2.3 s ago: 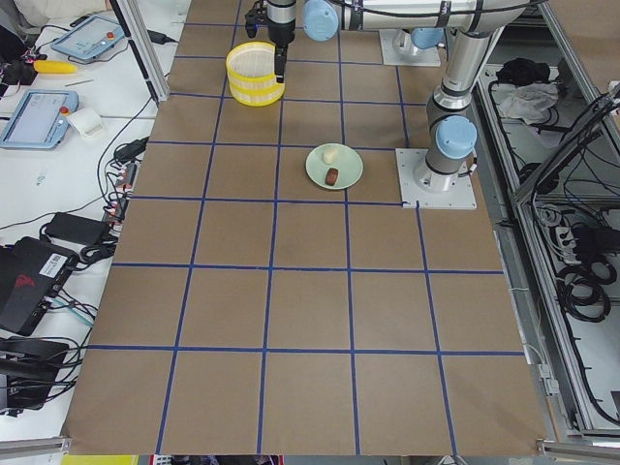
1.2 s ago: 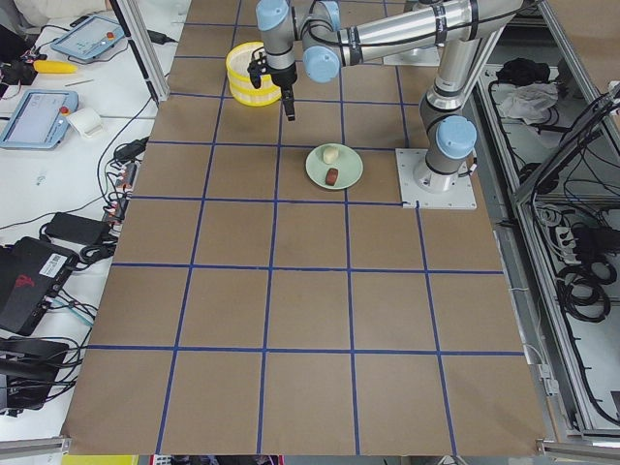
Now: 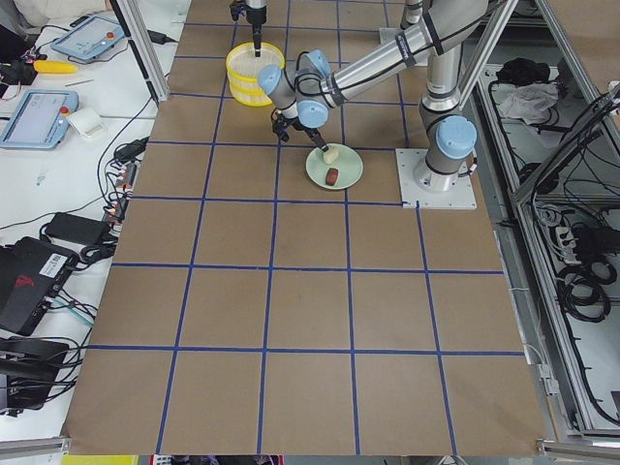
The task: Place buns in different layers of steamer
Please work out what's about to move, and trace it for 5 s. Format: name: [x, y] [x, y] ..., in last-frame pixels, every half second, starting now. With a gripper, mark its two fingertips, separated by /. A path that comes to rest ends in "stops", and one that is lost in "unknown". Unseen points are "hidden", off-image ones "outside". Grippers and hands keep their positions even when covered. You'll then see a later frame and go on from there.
white bun: [330, 155] [330, 156] [330, 156] [330, 157] [325, 152] [310, 138] [287, 112] [263, 84] [259, 72] [256, 68] [251, 70]
yellow steamer layer: [255, 67] [256, 64] [257, 57] [260, 37] [262, 23] [265, 18] stops
robot's left gripper: [326, 150]/[317, 137] [331, 154]/[323, 143] [335, 156]/[328, 147] [337, 158]/[330, 149] [333, 157]/[331, 153] [313, 138]/[312, 137] [281, 104]/[280, 103] [260, 81]/[259, 79] [253, 69]/[253, 67] [257, 63]/[257, 61] [259, 65]/[256, 56]
robot's right gripper: [259, 57]/[259, 47] [259, 53]/[259, 48] [259, 44]/[259, 43] [262, 19]/[262, 18] [263, 6]/[263, 5] stops

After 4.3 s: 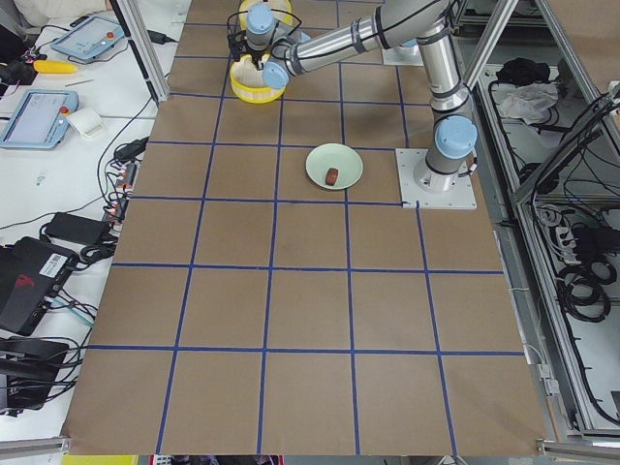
white bun: [259, 67] [253, 69] [247, 71] [242, 73] [242, 73] [242, 73] hidden hidden hidden hidden hidden
yellow steamer layer: [265, 17] [265, 18] [265, 18] [264, 19] [258, 27] [252, 35] [253, 44] [255, 52] [257, 60] stops
robot's left gripper: [255, 64]/[254, 62] [260, 65]/[258, 58] [259, 66]/[254, 49] [257, 63]/[250, 43] [257, 77]/[251, 55] [270, 101]/[265, 82] [296, 136]/[287, 121] [319, 150]/[304, 139] [328, 162]/[313, 153] [333, 169]/[319, 162] [337, 171]/[323, 165]
robot's right gripper: [267, 3]/[267, 2] [267, 2]/[267, 1] [267, 2]/[267, 1] outside outside [258, 17]/[258, 16] [257, 37]/[258, 36] [259, 43]/[259, 42] stops

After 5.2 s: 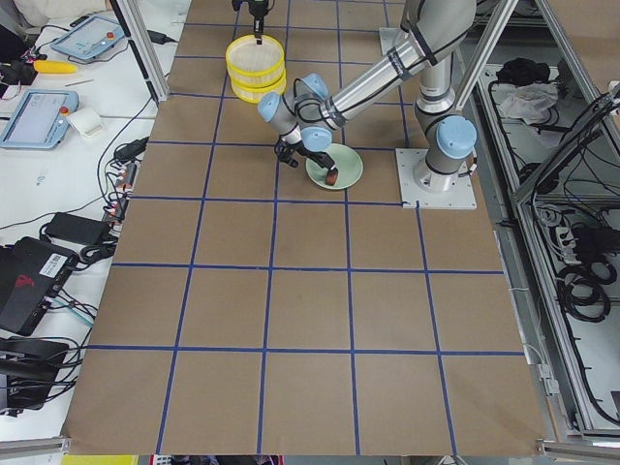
brown bun: [331, 176] [331, 176] [331, 176] [330, 176] [313, 170] [296, 165] [278, 159] [261, 136] [251, 112] [249, 99] [249, 91]
robot's left gripper: [337, 172]/[323, 166] [335, 174]/[327, 170] [335, 175]/[327, 171] [330, 174]/[328, 173] [316, 169]/[315, 168] [299, 163]/[298, 163] [280, 158]/[280, 158] [264, 138]/[264, 137] [252, 110]/[252, 109] [252, 95]/[251, 94] [251, 90]/[250, 89]

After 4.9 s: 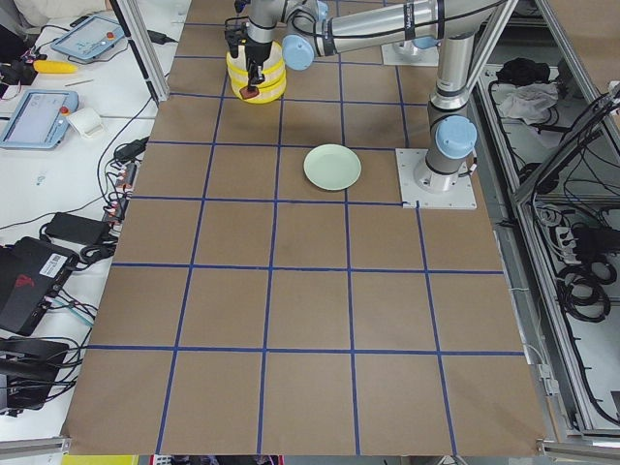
brown bun: [249, 92] [247, 88] [247, 87] [247, 87] [247, 85] [248, 73] [250, 60] [252, 50] [258, 54] [250, 62] [249, 61]
robot's left gripper: [251, 91]/[251, 89] [249, 87]/[248, 86] [249, 86]/[249, 85] [249, 86]/[249, 85] [249, 86]/[249, 85] [248, 80]/[247, 78] [251, 59]/[251, 58] [252, 50]/[252, 49] [260, 52]/[259, 50] [265, 54]/[257, 34] [264, 65]/[259, 43]
robot's right gripper: [263, 48]/[264, 47] [264, 46]/[264, 45] [264, 48]/[264, 46] [264, 48]/[264, 47] [263, 51]/[265, 45] [263, 44]/[267, 33] [275, 10]/outside outside outside stops

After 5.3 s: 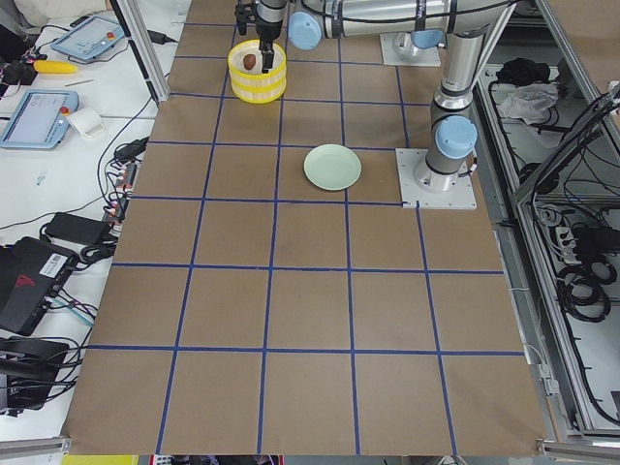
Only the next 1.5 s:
robot's left gripper: [267, 75]/[264, 55] [282, 81]/[280, 61] [293, 86]/[291, 67] [295, 88]/[293, 69]

